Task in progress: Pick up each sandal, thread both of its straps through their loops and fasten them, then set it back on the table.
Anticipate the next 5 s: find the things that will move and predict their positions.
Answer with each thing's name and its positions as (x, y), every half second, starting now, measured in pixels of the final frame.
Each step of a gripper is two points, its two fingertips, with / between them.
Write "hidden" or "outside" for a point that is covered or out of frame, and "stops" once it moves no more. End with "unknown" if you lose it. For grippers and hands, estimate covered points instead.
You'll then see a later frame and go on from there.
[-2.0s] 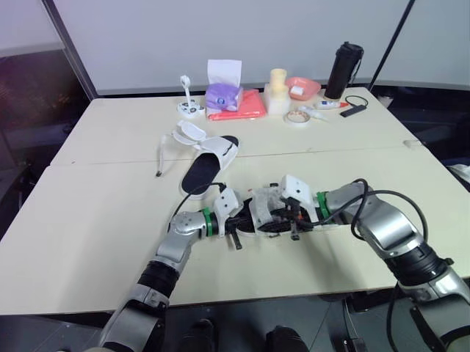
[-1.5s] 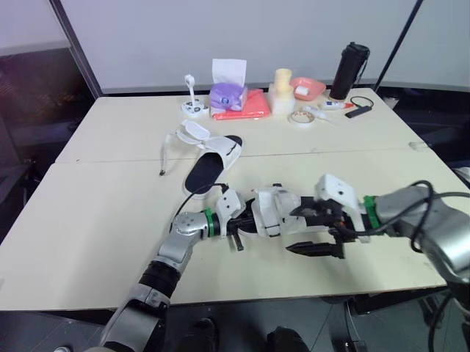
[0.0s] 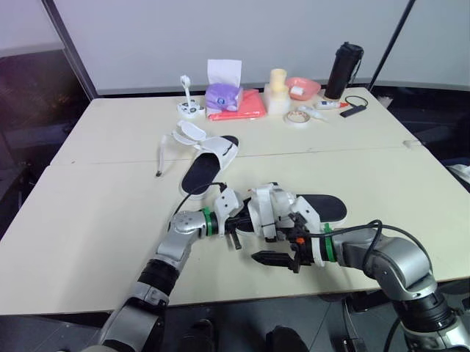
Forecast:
white and black sandal: (292, 211) (294, 214) (296, 216) (296, 216) (296, 216) (296, 216) (296, 216) (291, 211) (284, 208) stops
left gripper: (269, 218)/(269, 221) (271, 220)/(271, 223) (272, 222)/(272, 225) (272, 223)/(272, 226) (272, 222)/(272, 225) (271, 223)/(271, 226) (270, 223)/(270, 226) (250, 212)/(250, 215) (223, 192)/(225, 195) (209, 179)/(212, 181) (200, 181)/(203, 182)
right gripper: (269, 229)/(251, 256) (271, 255)/(261, 270) (272, 281)/(271, 285) (267, 236)/(266, 239) (260, 208)/(258, 210) (265, 185)/(257, 197) (284, 154)/(273, 170) (301, 158)/(290, 178) (296, 181)/(289, 202) (278, 186)/(276, 206) (274, 184)/(273, 201)

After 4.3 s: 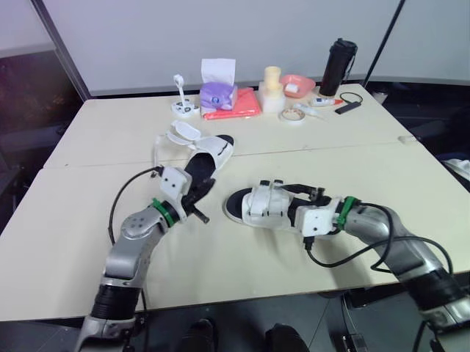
white and black sandal: (282, 210) (283, 208) (285, 207) (298, 196) (315, 182) (327, 175) stops
left gripper: (212, 178)/(216, 180) (203, 180)/(207, 182) (194, 182)/(198, 183) (194, 182)/(197, 183) (195, 181)/(199, 183) (195, 181)/(199, 182) (193, 178)/(197, 178) (191, 170)/(194, 171) (192, 146)/(196, 148) (204, 145)/(205, 150) (215, 144)/(214, 152)
right gripper: (280, 186)/(278, 208) (276, 185)/(275, 203) (272, 184)/(272, 198) (286, 172)/(286, 184) (305, 159)/(305, 168) (318, 155)/(311, 167) (319, 185)/(293, 202) (319, 202)/(288, 216) (314, 198)/(282, 216) (313, 197)/(281, 214) (313, 195)/(281, 212)

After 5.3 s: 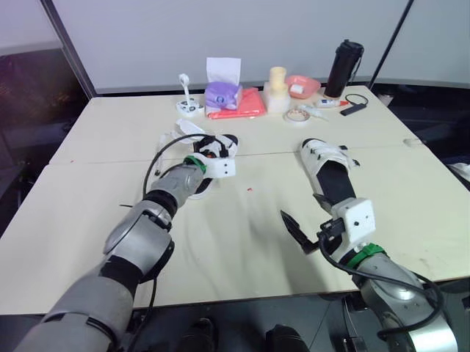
white and black sandal: (206, 161) (228, 177) (250, 193) (254, 207) (254, 216) stops
left gripper: (222, 143)/(220, 153) (242, 166)/(238, 175) (261, 189)/(257, 197) (262, 209)/(258, 216) (262, 214)/(257, 225) (237, 201)/(243, 210) (206, 183)/(226, 189) (181, 169)/(212, 174) (181, 170)/(212, 177) (184, 172)/(214, 181) (196, 170)/(222, 178)
right gripper: (313, 194)/(281, 210) (327, 192)/(294, 209) (341, 191)/(307, 208) (342, 190)/(309, 208) (337, 190)/(305, 208) (332, 193)/(302, 212) (329, 196)/(300, 216) (323, 202)/(299, 220) (310, 217)/(302, 225) (298, 224)/(296, 227) (286, 225)/(285, 228)

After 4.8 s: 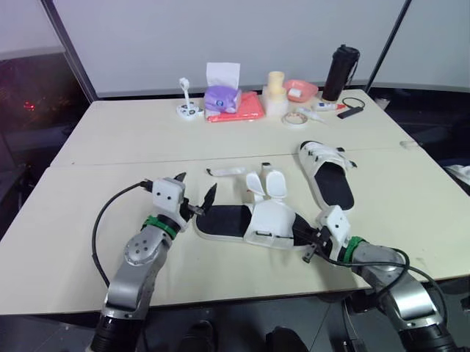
left gripper: (187, 172)/(217, 183) (209, 167)/(230, 171) (263, 171)/(267, 173) (263, 148)/(267, 150) (257, 147)/(260, 149) (269, 141)/(272, 142) (278, 233)/(278, 237) (261, 234)/(263, 243) (244, 235)/(248, 250) (243, 246)/(249, 261) (259, 263)/(268, 272)
right gripper: (290, 224)/(289, 227) (280, 227)/(278, 230) (276, 227)/(275, 230) (276, 227)/(275, 230) (276, 227)/(275, 230) (276, 227)/(275, 230) (276, 227)/(275, 230) (275, 227)/(274, 230) (274, 227)/(272, 230) (274, 229)/(272, 232) (274, 233)/(273, 236)

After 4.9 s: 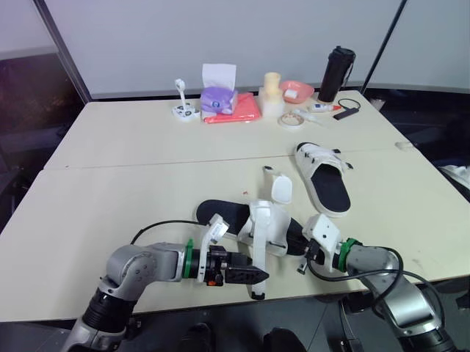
left gripper: (261, 265)/(269, 276) (253, 251)/(260, 257) (246, 236)/(250, 238) (254, 218)/(256, 220) (259, 214)/(261, 216) (261, 214)/(263, 216) (262, 214)/(265, 216) (263, 213)/(266, 216) (262, 215)/(265, 217) (261, 215)/(263, 217) (258, 215)/(260, 218)
right gripper: (275, 233)/(273, 236) (274, 232)/(272, 235) (272, 230)/(271, 233) (271, 229)/(270, 232) (272, 230)/(271, 233) (272, 231)/(271, 234) (278, 236)/(276, 240) (287, 245)/(285, 249) (297, 245)/(295, 249) stops

